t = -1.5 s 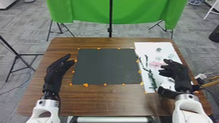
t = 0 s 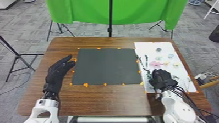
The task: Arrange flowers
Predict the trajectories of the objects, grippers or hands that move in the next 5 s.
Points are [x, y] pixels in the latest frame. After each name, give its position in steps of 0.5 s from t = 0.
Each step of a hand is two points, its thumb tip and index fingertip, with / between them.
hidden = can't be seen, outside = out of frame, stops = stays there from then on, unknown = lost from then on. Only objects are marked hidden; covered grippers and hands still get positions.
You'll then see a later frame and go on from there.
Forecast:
green leafy sprig: [152, 80] [153, 81] [131, 68] [96, 71] [94, 73] [93, 74] [92, 75] [90, 75] stops
left hand: [75, 63]/[72, 55] [76, 63]/[73, 56] [68, 62]/[64, 55] [62, 67]/[58, 61] [63, 67]/[59, 61] [65, 67]/[61, 61] [65, 67]/[62, 61] [65, 66]/[62, 61] [66, 67]/[62, 62] [67, 69]/[63, 63] [69, 69]/[65, 63]
right hand: [149, 81]/[153, 72] [152, 81]/[156, 73] [128, 65]/[132, 58] [95, 68]/[99, 61] [93, 67]/[99, 61] [92, 67]/[99, 61] [93, 70]/[100, 65] [89, 75]/[95, 69] [110, 66]/[117, 60] [149, 58]/[157, 52] [172, 81]/[180, 74]

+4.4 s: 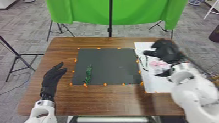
thin branching sprig with buds: [180, 83] [180, 83] [181, 82] [141, 69] [109, 69] [99, 72] [99, 73] [99, 74] [100, 75] stops
left hand: [66, 69]/[63, 63] [68, 69]/[65, 63] [69, 70]/[66, 64] [70, 69]/[66, 63] [72, 69]/[69, 62] [74, 69]/[71, 62] [74, 70]/[71, 63] stops
right hand: [143, 52]/[152, 46] [172, 81]/[181, 75] [172, 79]/[177, 73] [132, 63]/[137, 58] [102, 66]/[105, 61] [94, 67]/[98, 62] [93, 73]/[97, 66] [93, 78]/[95, 69] [94, 83]/[96, 74] [97, 87]/[98, 80] [115, 76]/[120, 69]

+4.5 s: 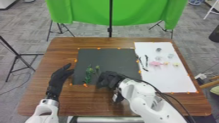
dark V-shaped twig: [143, 63] [143, 63] [143, 63] [143, 63] [143, 63] [142, 63] [133, 62] [123, 70] [121, 76] stops
right hand: [97, 87]/[98, 80] [115, 76]/[120, 69] [132, 65]/[141, 58] [140, 63]/[150, 56] [140, 63]/[144, 56] [140, 62]/[142, 56] [133, 60]/[136, 54] [125, 68]/[128, 62] [123, 72]/[128, 66] [119, 69]/[124, 64] [118, 72]/[120, 67]

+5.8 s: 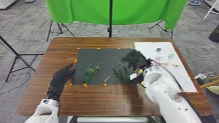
large pink flower: [156, 64] [156, 64] [158, 64] [137, 56] [104, 46] [79, 57] [78, 67] [80, 70] stops
left hand: [75, 70]/[73, 64] [75, 70]/[73, 64] [75, 70]/[72, 63] [68, 69]/[64, 62] [58, 67]/[53, 61] [58, 67]/[53, 61] [59, 66]/[53, 60] [59, 66]/[54, 60] [60, 66]/[55, 61] [61, 67]/[56, 62] [62, 68]/[57, 62]
right hand: [123, 64]/[123, 59] [148, 52]/[153, 46] [155, 64]/[157, 58] [136, 60]/[136, 54] [106, 50]/[103, 43] [80, 59]/[75, 52] [77, 67]/[71, 59] [96, 54]/[94, 46] [124, 35]/[126, 27] [162, 62]/[167, 55] [166, 65]/[166, 60]

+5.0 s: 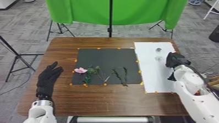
small peach flower: [167, 64] hidden hidden hidden hidden [89, 63] stops
left hand: [62, 68]/[57, 62] [62, 68]/[57, 63] [64, 68]/[59, 62] [65, 67]/[60, 61] [66, 66]/[61, 60] [65, 66]/[60, 59] [64, 67]/[59, 61] [64, 69]/[59, 63] stops
right hand: [167, 66]/[167, 61] [154, 52]/[154, 47] [108, 56]/[106, 51] [91, 59]/[89, 53] [89, 60]/[86, 54] [89, 60]/[87, 53] [117, 43]/[119, 37] [155, 50]/[161, 43] [169, 60]/[175, 53] [171, 59]/[175, 52] [172, 57]/[175, 52]

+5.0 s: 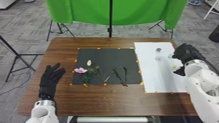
small pale yellow flower: [175, 66] [173, 66] [172, 66] [139, 50] [95, 58] [93, 61] [91, 63] [92, 64] [93, 65] [94, 67] [95, 70]
right hand: [172, 57]/[175, 52] [172, 62]/[175, 57] [172, 67]/[174, 62] [140, 52]/[142, 47] [98, 59]/[95, 54] [96, 62]/[92, 56] [94, 65]/[90, 59] [95, 66]/[91, 59] [95, 67]/[91, 60] [96, 68]/[91, 61] [96, 69]/[92, 62]

